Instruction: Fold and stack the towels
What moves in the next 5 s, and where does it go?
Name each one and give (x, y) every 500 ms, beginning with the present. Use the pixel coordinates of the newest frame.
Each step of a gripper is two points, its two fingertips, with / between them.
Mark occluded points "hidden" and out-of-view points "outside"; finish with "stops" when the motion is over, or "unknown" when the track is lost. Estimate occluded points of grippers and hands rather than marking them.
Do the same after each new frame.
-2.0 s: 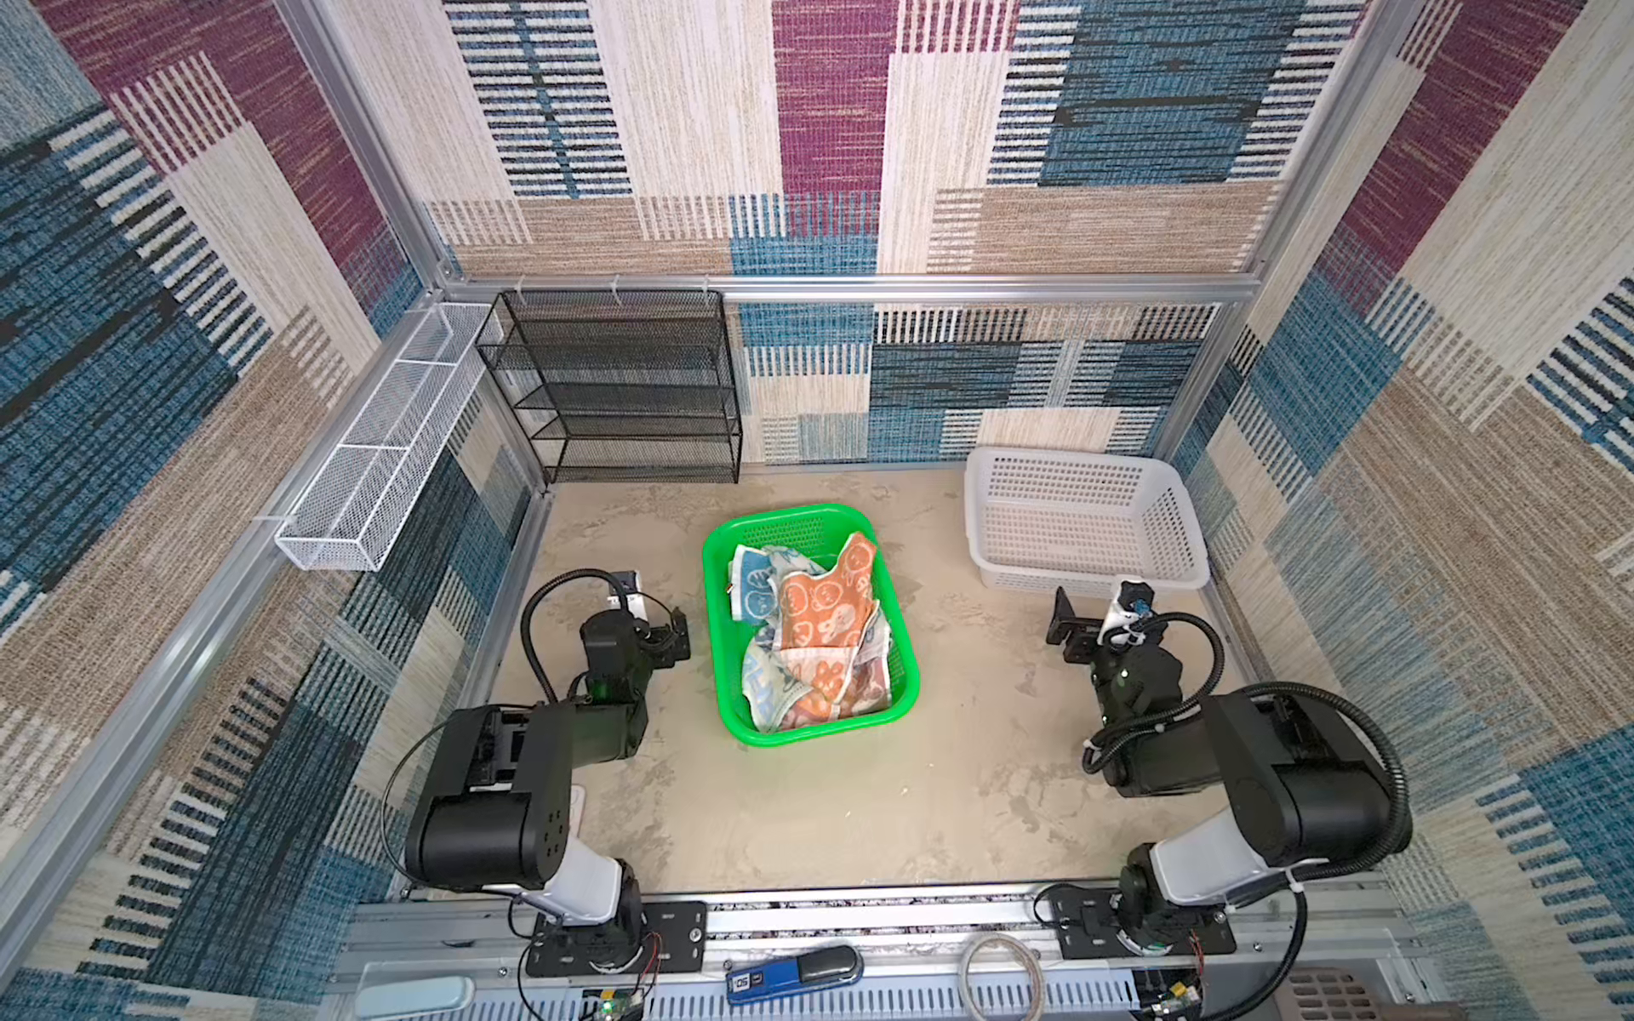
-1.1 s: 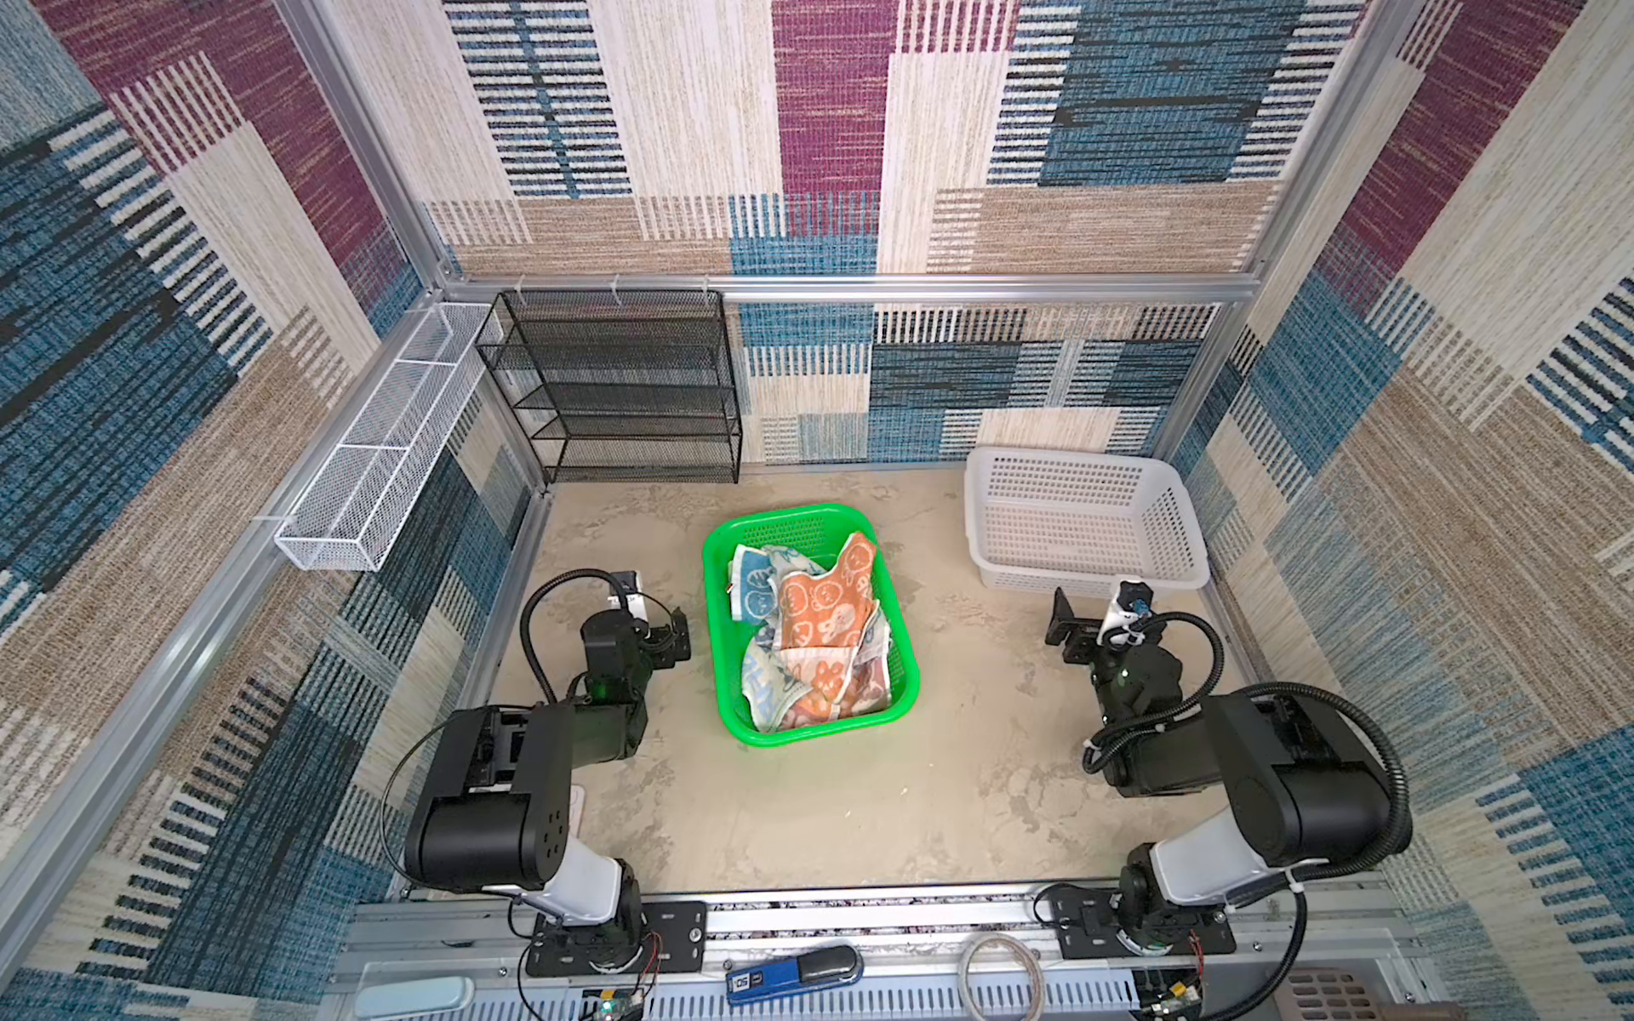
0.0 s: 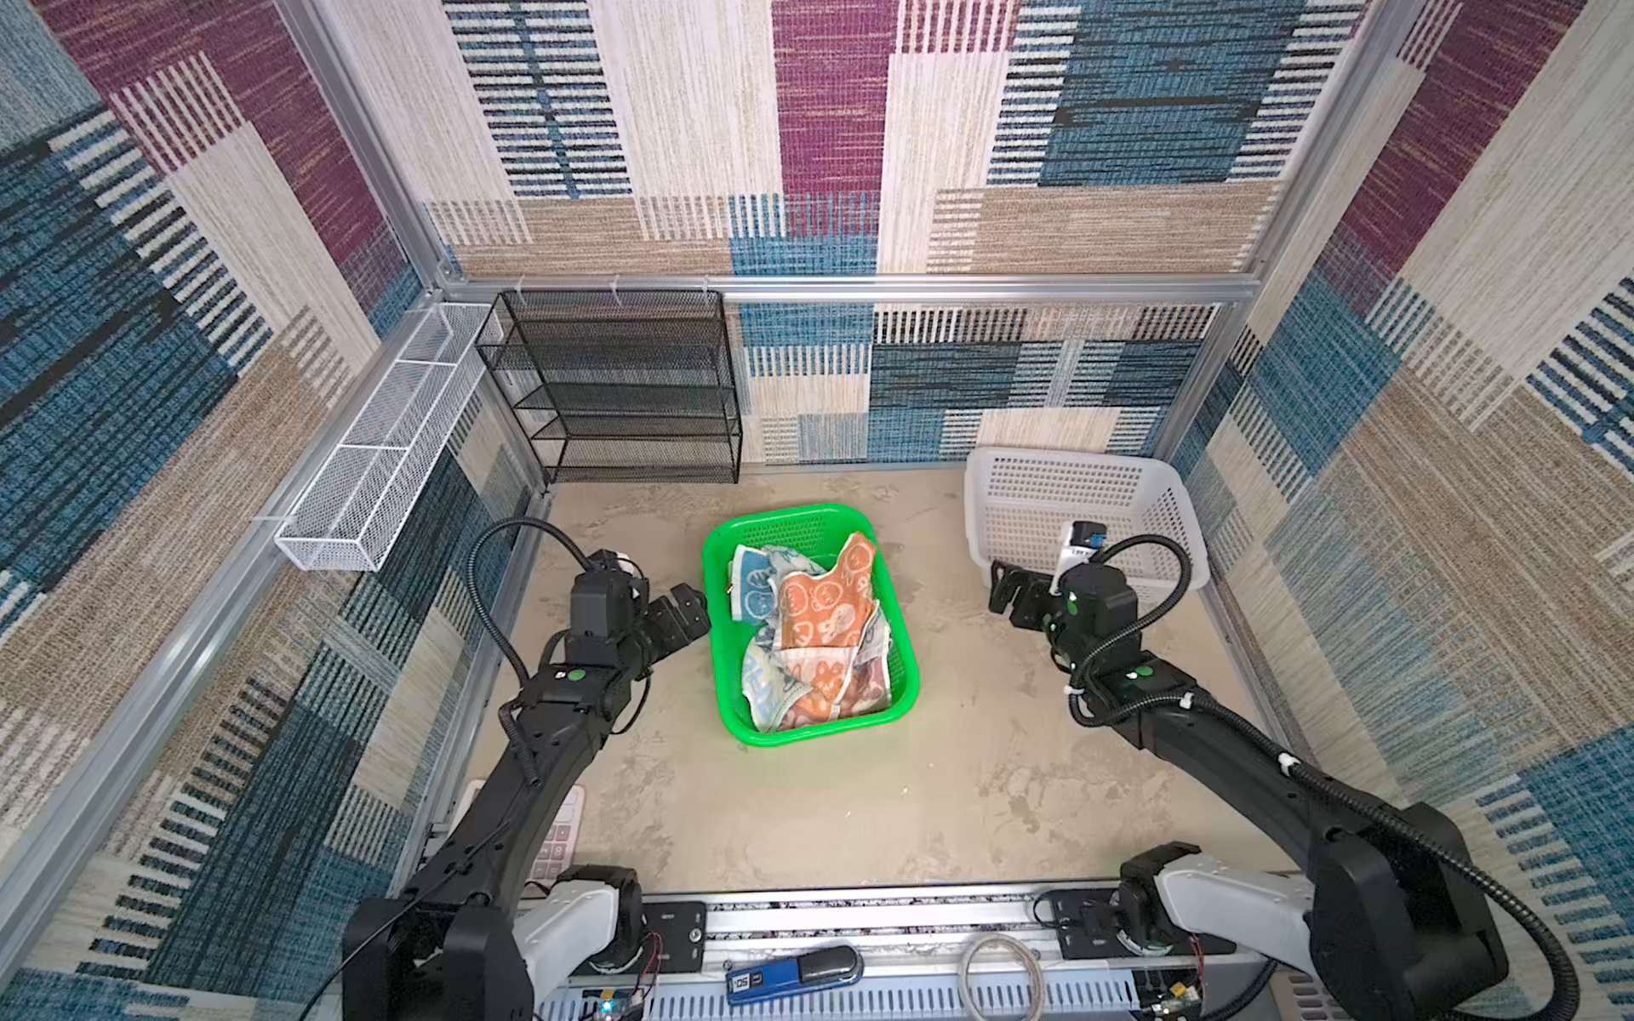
green plastic basket: (809, 623) (809, 623) (809, 623) (776, 618) (701, 598) (648, 593) (633, 595) stops
orange rabbit-print towel: (825, 615) (825, 615) (825, 615) (792, 610) (722, 594) (675, 587) (661, 587) stops
robot's left gripper: (649, 629)/(703, 597) (686, 673)/(736, 639) (718, 680)/(767, 650) (686, 659)/(740, 625) (614, 661)/(675, 622) (587, 677)/(647, 633) (596, 674)/(655, 630) (647, 650)/(708, 619) (754, 616)/(817, 605) (763, 590)/(827, 579) (662, 574)/(735, 556)
robot's right gripper: (994, 564)/(1055, 576) (904, 627)/(952, 626) (881, 622)/(901, 620) (850, 609)/(857, 609) (780, 591)/(786, 593) (710, 596)/(717, 599) (704, 583)/(763, 597) (924, 512)/(987, 525) (958, 523)/(989, 524) (978, 555)/(1000, 556) (950, 510)/(1012, 515)

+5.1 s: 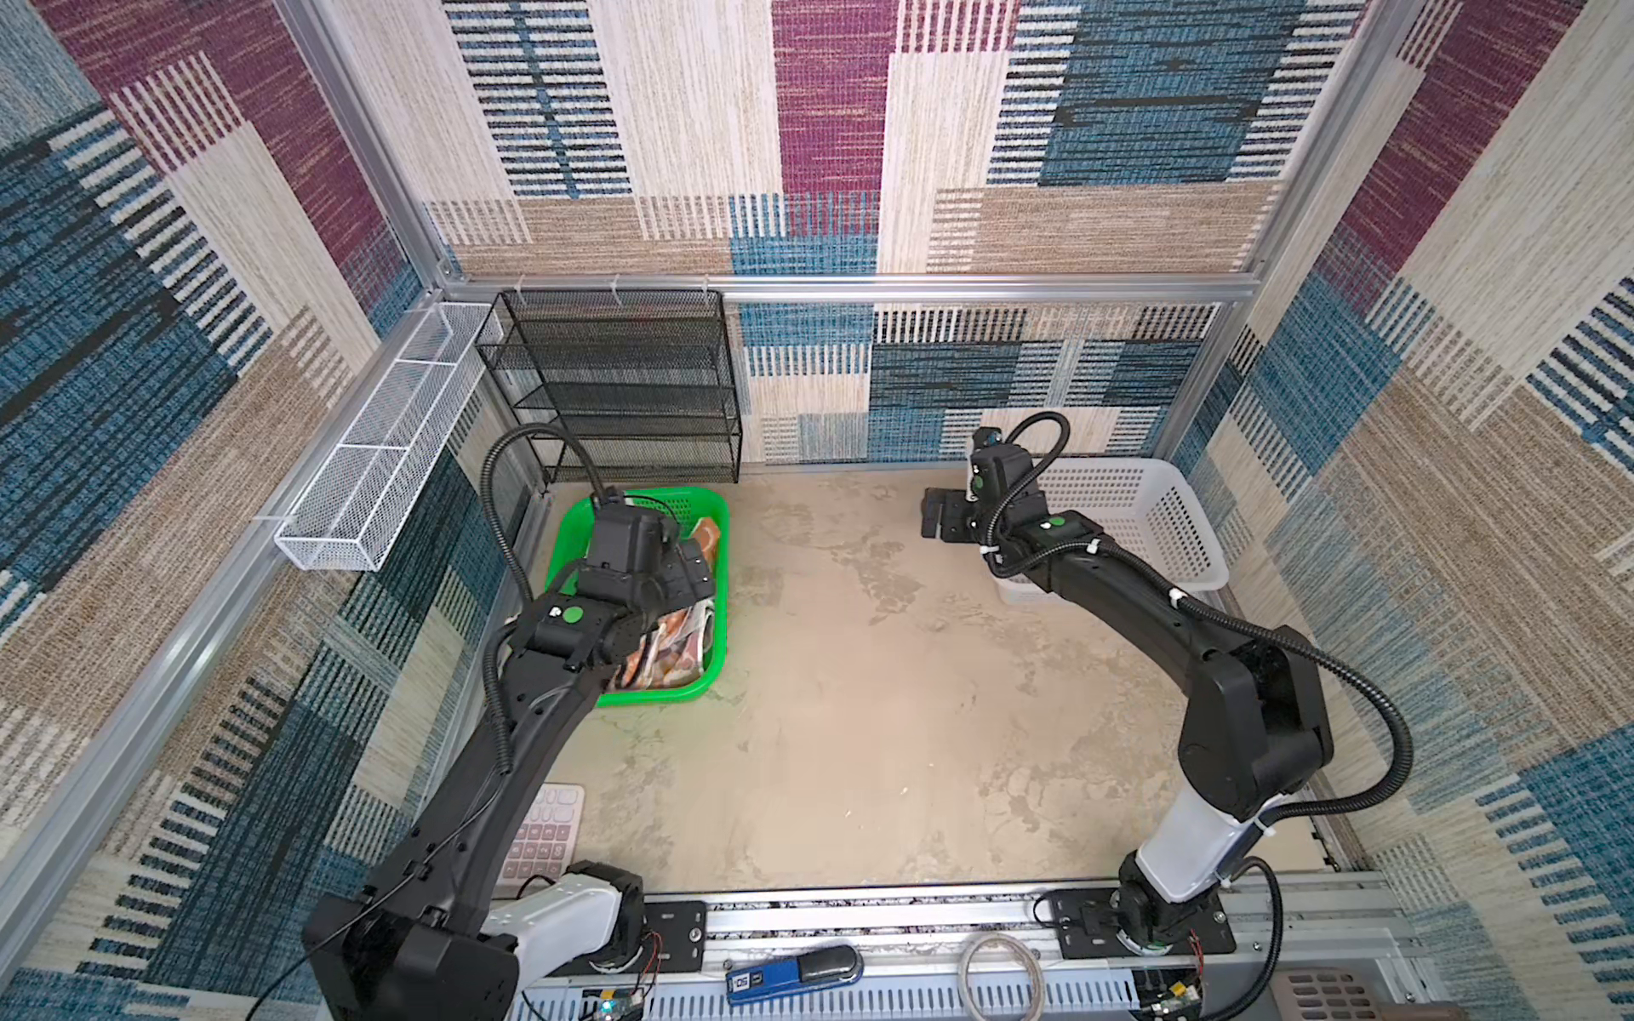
orange rabbit-print towel: (661, 587) (661, 587) (661, 587) (661, 587) (661, 587) (672, 572) (739, 558) (838, 582) (850, 613) (847, 612) (835, 607)
robot's left gripper: (626, 587)/(696, 561) (631, 664)/(695, 639) (655, 651)/(669, 646) (649, 638)/(651, 637) (643, 590)/(645, 589) (674, 488)/(676, 487) (838, 408)/(840, 408) (860, 457)/(862, 456) (786, 539)/(787, 538) (785, 535)/(787, 534) (771, 530)/(773, 529)
robot's right gripper: (922, 505)/(984, 507) (840, 523)/(893, 511) (841, 523)/(895, 510) (842, 519)/(895, 506) (839, 518)/(893, 506) (832, 494)/(886, 483) (914, 497)/(972, 490) (923, 532)/(979, 527) (884, 599)/(935, 591) (867, 619)/(917, 610) (903, 637)/(927, 633)

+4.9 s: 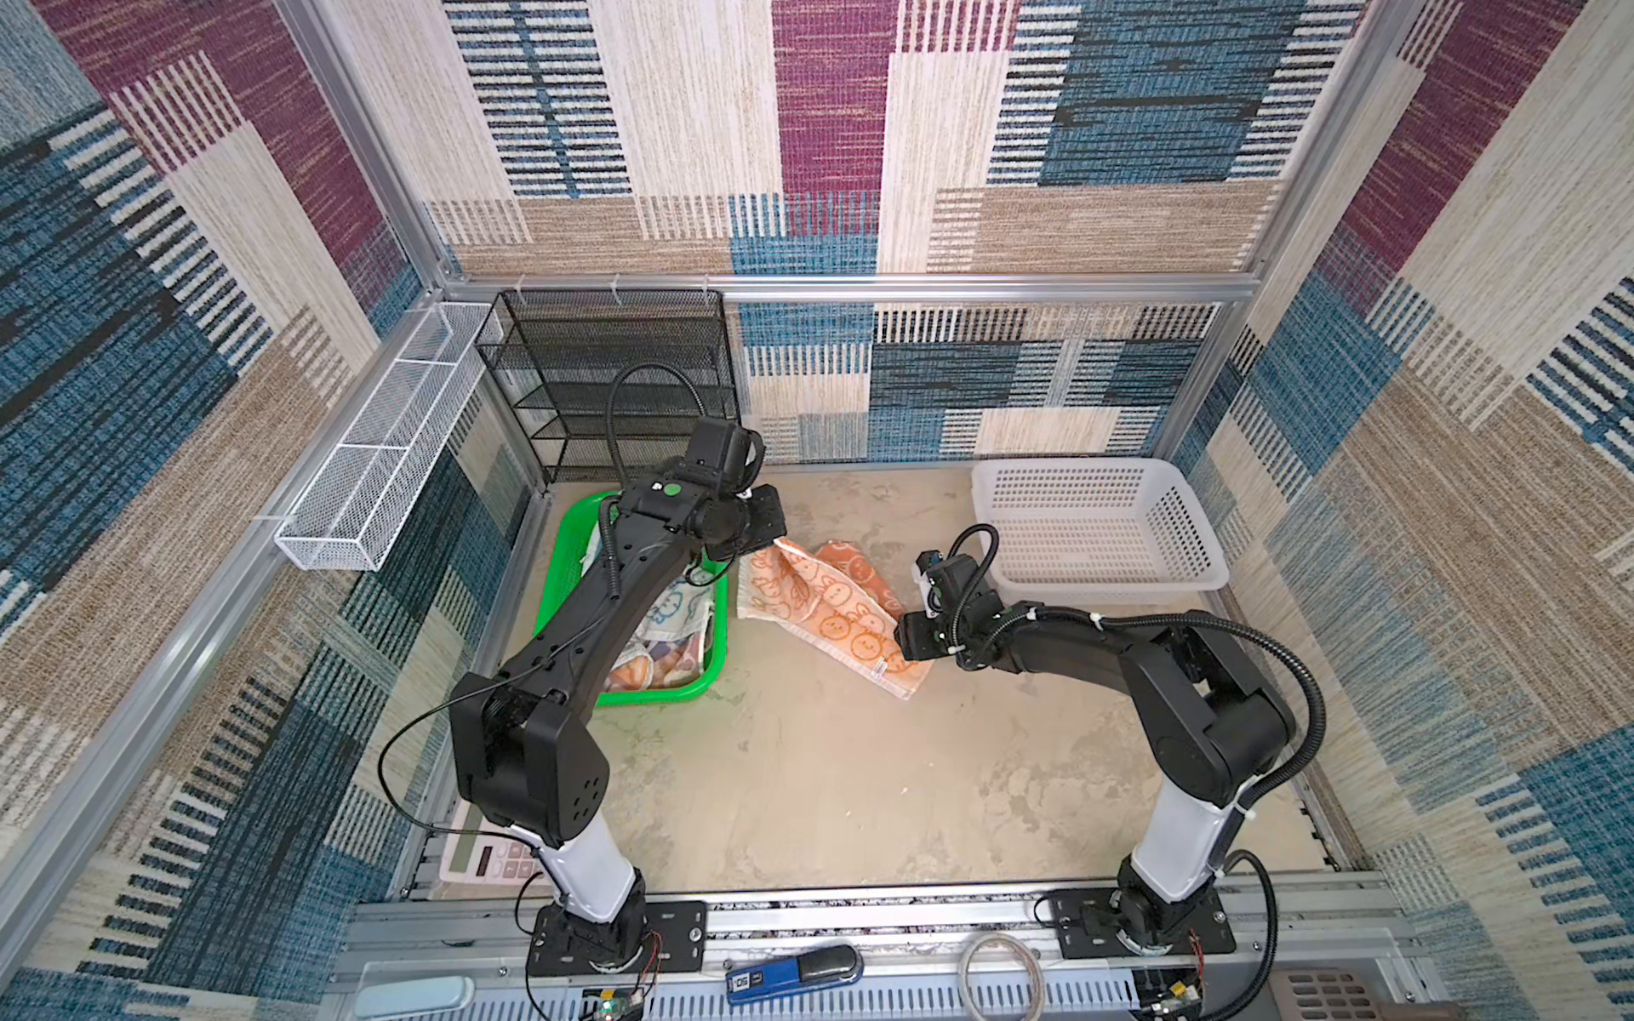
orange rabbit-print towel: (835, 607) (837, 604) (853, 581) (874, 551) (863, 576) (852, 600) (858, 611) (862, 619) (848, 600) stops
robot's left gripper: (772, 531)/(774, 530) (765, 529)/(766, 528) (764, 539)/(766, 538) (807, 453)/(808, 452) (728, 507)/(788, 491) (744, 558)/(808, 545) (801, 637)/(862, 622) (812, 631)/(868, 615) (805, 569)/(857, 553) (769, 558)/(827, 545) (764, 683)/(813, 676)
robot's right gripper: (896, 636)/(932, 630) (910, 621)/(913, 621) (927, 559)/(929, 559) (962, 524)/(965, 523) (837, 620)/(844, 619) (876, 618)/(929, 614) (904, 638)/(934, 640) (912, 648)/(914, 648) (863, 678)/(875, 679) (886, 633)/(926, 638) (885, 644)/(933, 646)

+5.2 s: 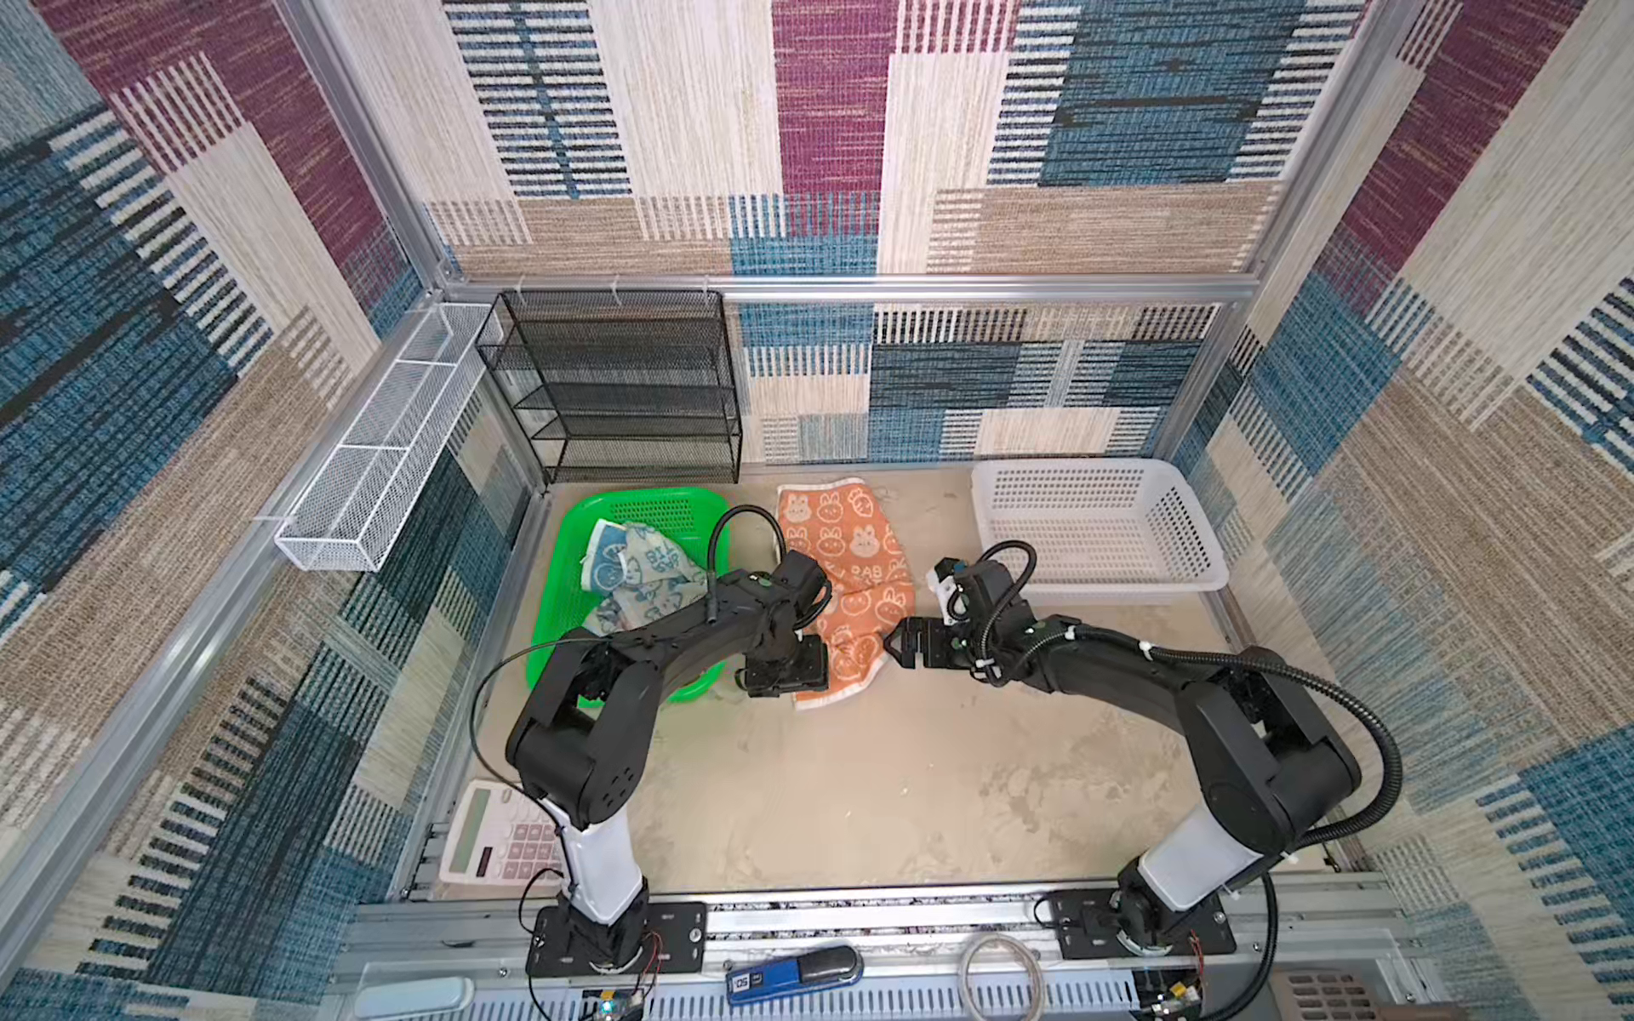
orange rabbit-print towel: (842, 590) (842, 590) (846, 574) (846, 560) (848, 539) (852, 509) (860, 503) (875, 582) (860, 613) stops
robot's left gripper: (780, 693)/(822, 688) (783, 712)/(803, 710) (811, 653)/(814, 653) (813, 565)/(817, 565) (808, 571)/(812, 571) (791, 544)/(794, 544) (766, 417)/(770, 416) (769, 474)/(773, 474) (783, 456)/(786, 455) (792, 510)/(795, 509) (779, 567)/(782, 567)
robot's right gripper: (886, 643)/(936, 645) (895, 642)/(945, 644) (892, 659)/(939, 662) (854, 670)/(899, 666) (862, 653)/(887, 651) (890, 594)/(893, 594) (963, 414)/(966, 413) (992, 481)/(995, 480) (936, 468)/(939, 467) (930, 531)/(933, 531) (941, 585)/(951, 583)

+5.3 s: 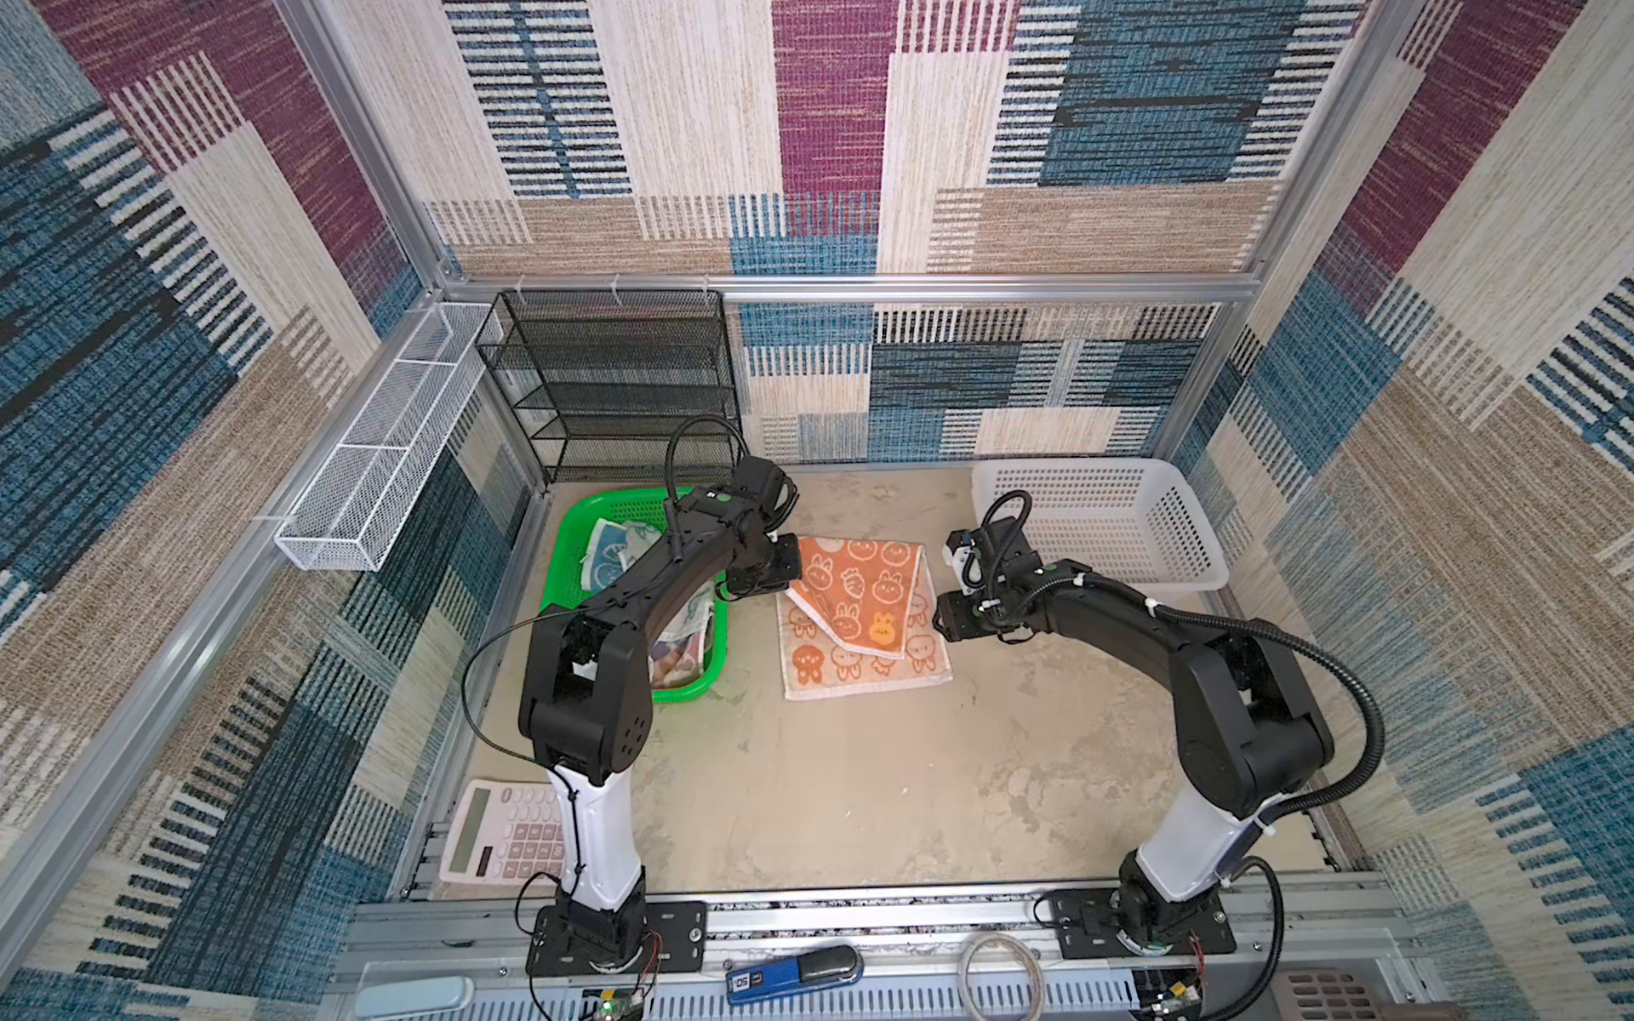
robot's left gripper: (784, 585)/(786, 584) (784, 598)/(787, 597) (785, 601)/(788, 601) (785, 600)/(788, 599) (785, 601)/(788, 600) (788, 588)/(791, 588) (803, 662)/(806, 662) (796, 686)/(799, 686) (792, 694)/(811, 691) (788, 680)/(829, 674) (780, 616)/(840, 601)
robot's right gripper: (934, 623)/(963, 618) (898, 645)/(928, 647) (888, 649)/(911, 654) (889, 651)/(906, 655) (898, 643)/(901, 644) (913, 602)/(915, 602) (946, 649)/(948, 649) (947, 670)/(949, 670) (946, 659)/(948, 660) (940, 646)/(960, 649) (894, 613)/(936, 622)

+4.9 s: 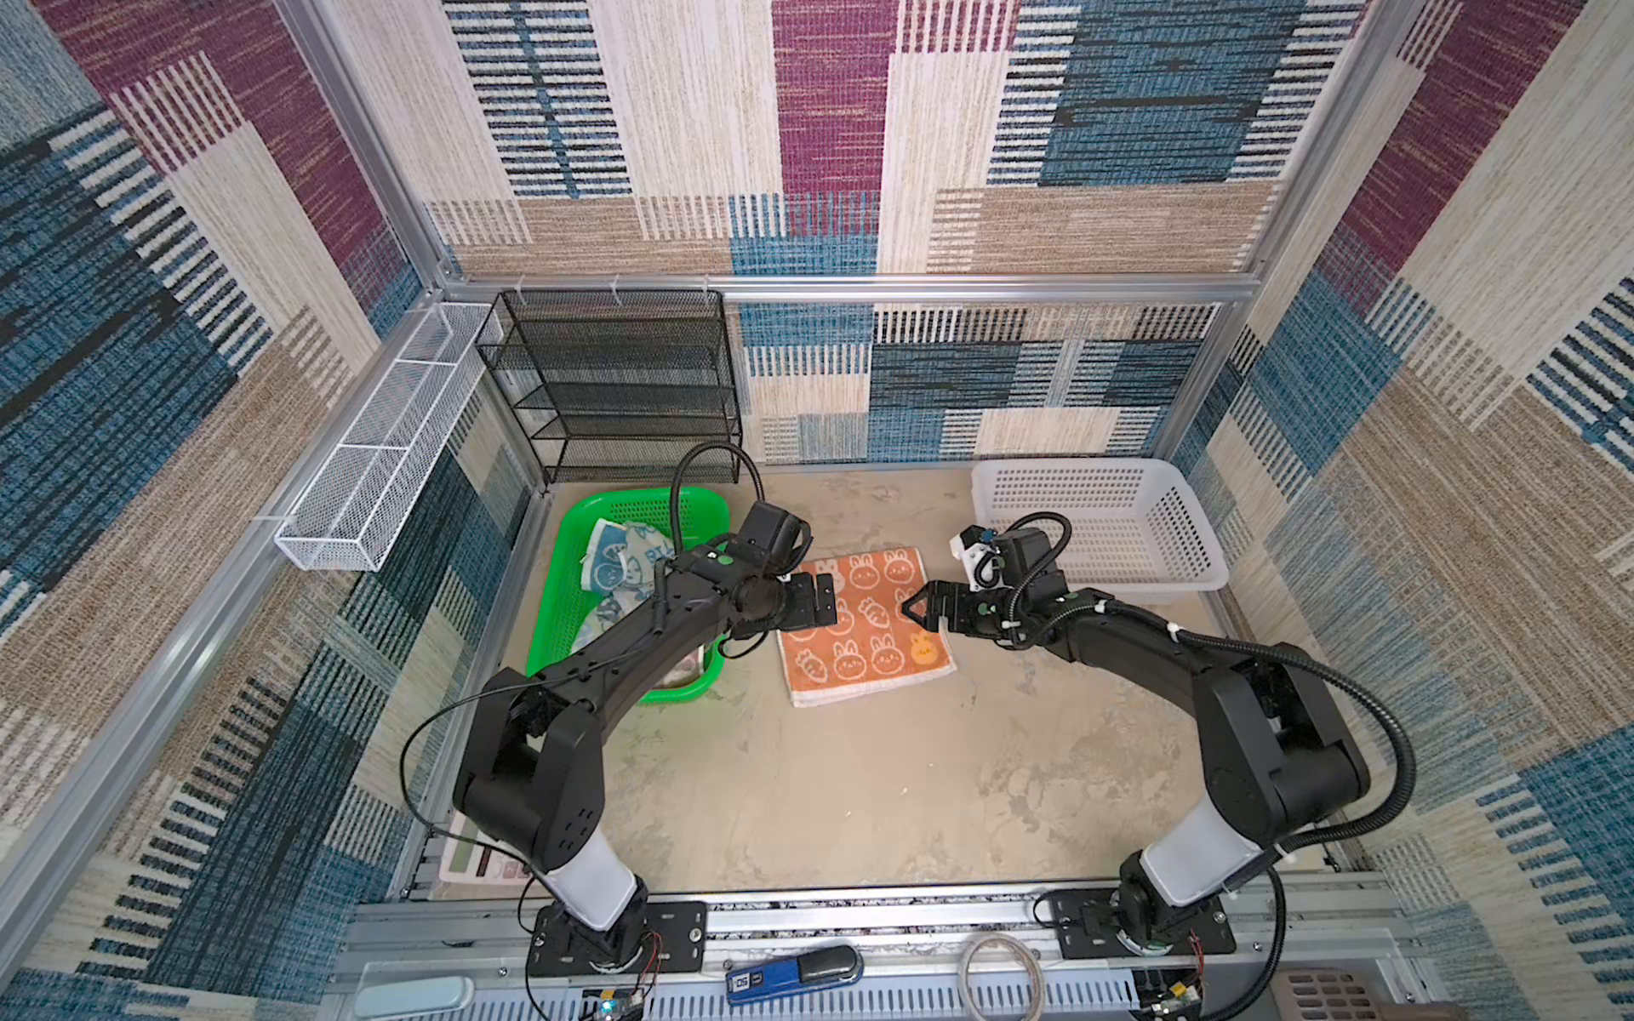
robot's left gripper: (772, 622)/(834, 610) (795, 661)/(852, 643) (802, 603)/(862, 590) (782, 598)/(836, 579) (775, 596)/(829, 579) (776, 591)/(831, 577) (775, 597)/(830, 583) (769, 598)/(811, 589) (780, 593)/(800, 590) (790, 588)/(792, 588) (786, 575)/(788, 574)
robot's right gripper: (903, 609)/(947, 616) (897, 654)/(935, 663) (902, 588)/(944, 594) (882, 569)/(922, 583) (890, 551)/(934, 560) (915, 567)/(949, 569) (924, 573)/(938, 574) stops

